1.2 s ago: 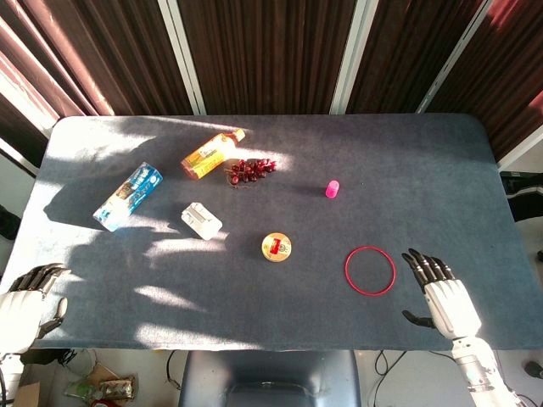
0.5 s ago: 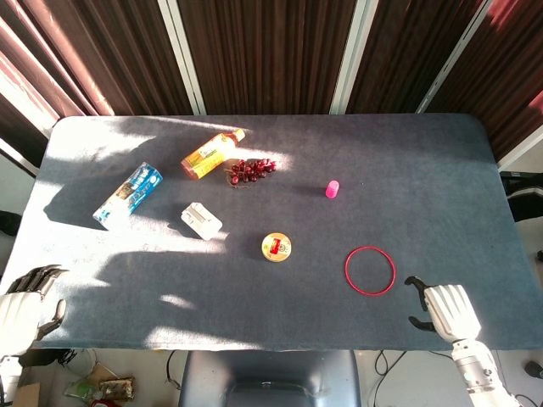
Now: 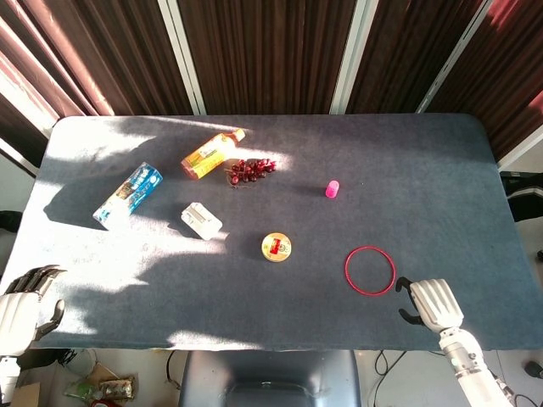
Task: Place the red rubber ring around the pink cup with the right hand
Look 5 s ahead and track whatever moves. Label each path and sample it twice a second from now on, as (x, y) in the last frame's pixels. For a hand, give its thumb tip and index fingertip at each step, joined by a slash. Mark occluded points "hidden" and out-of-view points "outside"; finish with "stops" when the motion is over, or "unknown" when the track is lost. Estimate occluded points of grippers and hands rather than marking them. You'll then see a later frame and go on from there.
red rubber ring: (370, 270) (370, 270) (370, 270) (370, 270) (370, 270) (378, 265) (369, 245) (349, 209) (334, 192) (330, 189) (326, 192)
right robot hand: (400, 310)/(397, 290) (384, 300)/(382, 283) (379, 297)/(377, 287) (377, 297)/(377, 289) (378, 295)/(378, 291) (379, 293)/(379, 287) (370, 273)/(370, 268) (347, 237)/(347, 232) (331, 218)/(331, 213) (326, 213)/(327, 208) (321, 218)/(322, 207)

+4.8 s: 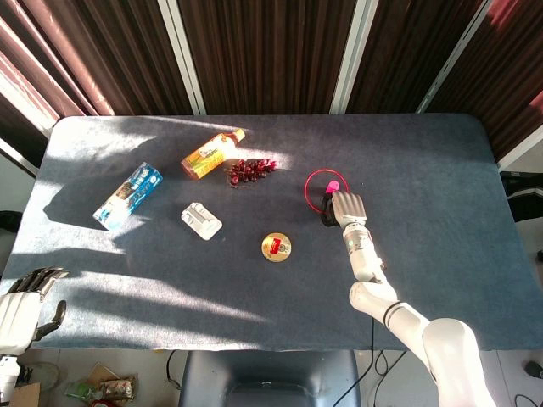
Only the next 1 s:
right robot hand: (323, 215)/(324, 209) (318, 223)/(320, 203) (326, 246)/(323, 222)

